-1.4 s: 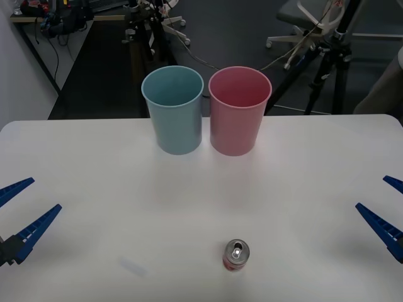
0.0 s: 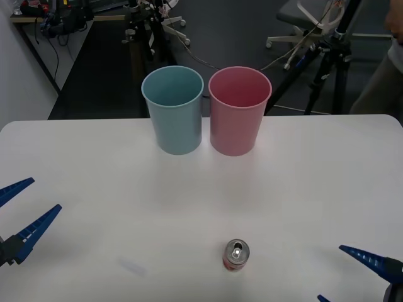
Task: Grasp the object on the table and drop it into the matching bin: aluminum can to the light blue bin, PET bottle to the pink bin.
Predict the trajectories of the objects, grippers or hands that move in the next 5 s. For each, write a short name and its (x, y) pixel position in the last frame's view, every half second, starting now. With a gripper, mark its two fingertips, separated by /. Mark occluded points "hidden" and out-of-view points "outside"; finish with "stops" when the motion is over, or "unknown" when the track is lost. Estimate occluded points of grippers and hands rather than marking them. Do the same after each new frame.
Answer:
red aluminum can: (236, 255) (236, 255) (236, 255) (236, 255) (236, 255) (235, 254) (235, 249) (235, 244) (232, 213) (228, 167) (221, 118)
robot's right gripper: (325, 295)/(344, 250) outside/(307, 257) (259, 298)/(277, 254) (236, 279)/(257, 239) (219, 271)/(241, 233) (213, 263)/(231, 233) (221, 249)/(223, 246) (222, 240)/(224, 238) (219, 204)/(221, 202) (216, 154)/(218, 152) (210, 102)/(213, 101)

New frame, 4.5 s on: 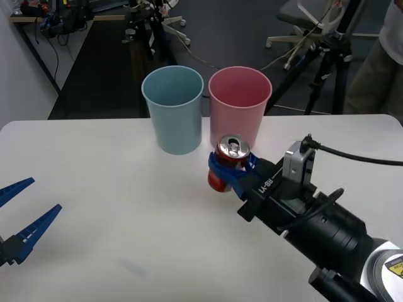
red aluminum can: (228, 164) (220, 115) (204, 76) (189, 52) (179, 45) (175, 43) (176, 81) hidden hidden hidden hidden
robot's right gripper: (216, 151)/(218, 149) (209, 99)/(212, 98) (195, 60)/(197, 59) (179, 37)/(182, 36) (168, 31)/(170, 30) (167, 31)/(171, 30) (150, 31)/(185, 24) (151, 30)/(190, 22) (162, 36)/(200, 27) (199, 76)/(236, 58) (264, 126)/(293, 95)

